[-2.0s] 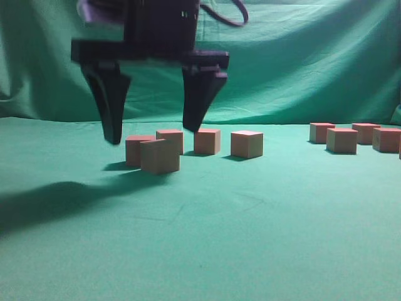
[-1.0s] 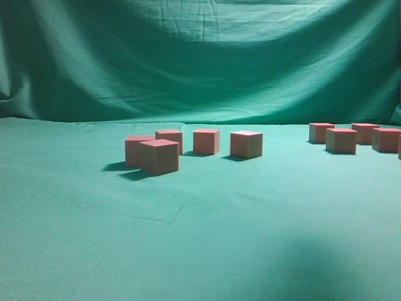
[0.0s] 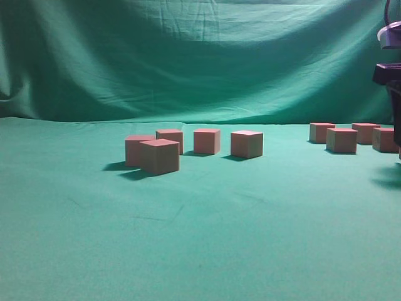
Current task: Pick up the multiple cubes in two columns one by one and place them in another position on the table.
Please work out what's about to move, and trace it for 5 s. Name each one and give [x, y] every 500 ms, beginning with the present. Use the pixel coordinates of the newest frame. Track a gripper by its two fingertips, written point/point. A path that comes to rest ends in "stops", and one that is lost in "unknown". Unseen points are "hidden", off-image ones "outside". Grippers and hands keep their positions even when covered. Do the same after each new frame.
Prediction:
pink cube: [400, 147] hidden [395, 41] [374, 22] [262, 88] [204, 127] [197, 149] [195, 157] [192, 164] stops
black two-finger gripper: [399, 146]/[400, 148] [400, 149]/[400, 149] [387, 49]/[400, 46] [358, 25]/[389, 22] [248, 99]/[279, 95] [194, 139]/[216, 134] [186, 160]/[209, 154] [184, 170]/[208, 163] [176, 162]/[207, 156] [142, 77]/[207, 77] outside

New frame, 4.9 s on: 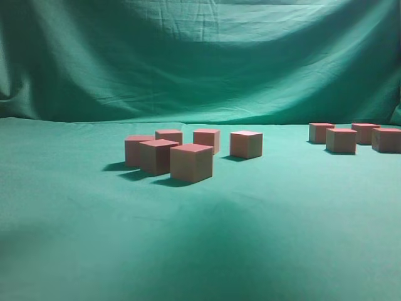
pink cube: [341, 140] [341, 140] [341, 140] [342, 140] [338, 106] [324, 43] [302, 51] [266, 105] [237, 153] [240, 170] [239, 171]
black two-finger gripper: outside [339, 73]/[396, 72] [316, 123]/[365, 124] [317, 141]/[364, 141] [323, 112]/[351, 109] [304, 51]/[340, 46] [277, 61]/[321, 55] [242, 115]/[284, 110] [214, 164]/[254, 158] [216, 180]/[261, 172] [208, 153]/[291, 140]

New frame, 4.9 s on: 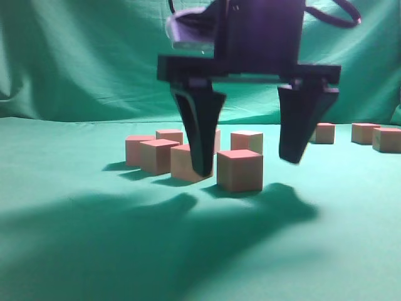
pink cube: [387, 140] [387, 140] [387, 140] [387, 140] [389, 136] [398, 84] hidden [286, 24] [261, 84] [235, 146] [234, 174]
black two-finger gripper: [203, 175]/[290, 162] [236, 36]/[294, 23] [338, 55]/[368, 52] [373, 104]/[400, 104] [375, 140]/[400, 139] [389, 89]/[400, 87] outside [264, 26]/[308, 23] [241, 89]/[281, 84] [216, 155]/[253, 147] [216, 187]/[251, 176]

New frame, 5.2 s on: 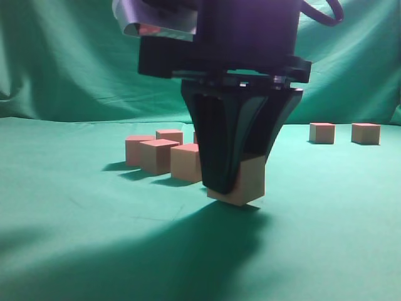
pink cube: [322, 133] [322, 133] [322, 133] [322, 133] [322, 133] [322, 133] [323, 132] hidden hidden hidden [162, 19]
black two-finger gripper: [219, 193]/[254, 181] [214, 197]/[276, 169] [228, 81]/[280, 63] [313, 34]/[368, 30] [320, 73]/[367, 78] [316, 106]/[351, 107] [311, 138]/[334, 137] outside outside outside outside

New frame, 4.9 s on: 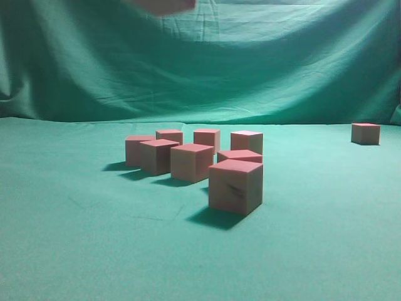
pink cube: [163, 1] [155, 110] [153, 157] [157, 184] [161, 194] stops
pink cube: [365, 134] [365, 134] [365, 134] [365, 134] [365, 134] [365, 134] [365, 134] [365, 134] [365, 134] [369, 134] [349, 49]
black two-finger gripper: outside [133, 128]/[175, 118] [133, 174]/[170, 161] [138, 203]/[175, 186] [122, 185]/[172, 172] [80, 122]/[153, 124] outside [332, 45]/[377, 41] [346, 115]/[388, 114] [357, 141]/[382, 140] [336, 54]/[361, 55]

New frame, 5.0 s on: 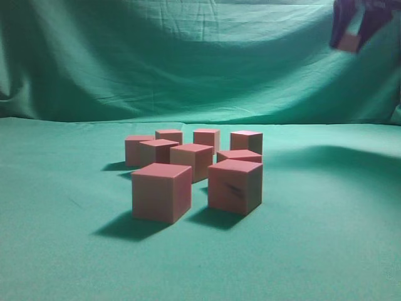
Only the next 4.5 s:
pink cube: [347, 42] hidden [108, 9] [99, 93] [92, 156] [90, 176] [89, 184] stops
black two-finger gripper: [335, 47]/[359, 48] outside [86, 14]/[133, 15] [77, 108]/[124, 102] [60, 179]/[123, 165] [43, 201]/[128, 182] outside outside outside outside

